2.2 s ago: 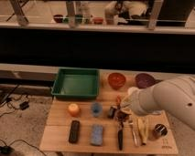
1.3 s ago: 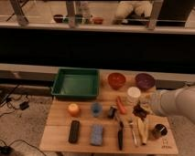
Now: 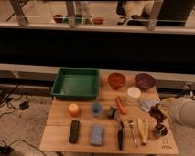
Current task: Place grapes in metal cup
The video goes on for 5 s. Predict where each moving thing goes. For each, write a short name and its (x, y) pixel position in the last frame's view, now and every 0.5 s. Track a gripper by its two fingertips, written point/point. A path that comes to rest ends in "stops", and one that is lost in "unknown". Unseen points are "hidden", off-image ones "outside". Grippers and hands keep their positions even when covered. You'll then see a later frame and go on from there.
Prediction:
dark red grape bunch: (158, 114) (161, 117) (163, 119) (161, 119) (161, 120) (161, 120) (162, 120) (163, 120) (164, 120) (164, 122) (165, 123)
robot's right gripper: (162, 103)/(162, 101) (165, 106)/(166, 104) (168, 109)/(169, 107) (165, 109)/(166, 108) (165, 110)/(165, 108) (165, 110)/(165, 108) (165, 110)/(166, 108) (167, 110)/(168, 108) (167, 109)/(168, 108) (169, 111)/(170, 109) (168, 113)/(169, 111)

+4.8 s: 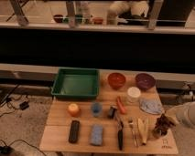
dark red grape bunch: (165, 123) (165, 124) (164, 125) (164, 127) (163, 128) (162, 129) (162, 130) stops
robot's right gripper: (169, 112)/(169, 111) (168, 114)/(169, 113) (168, 115)/(169, 114) (167, 116)/(168, 115) (166, 118)/(167, 117) (164, 119)/(164, 118) (164, 120)/(165, 119) (166, 121)/(167, 120) (165, 122)/(166, 121) (164, 122)/(164, 121) (163, 123)/(163, 122)

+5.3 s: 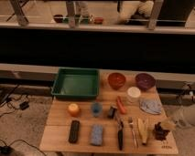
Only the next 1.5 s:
dark red grape bunch: (161, 131) (161, 131) (161, 131) (165, 134)
robot's right gripper: (163, 124)/(163, 123) (161, 126)/(164, 121) (159, 130)/(167, 117) (159, 130)/(168, 117)

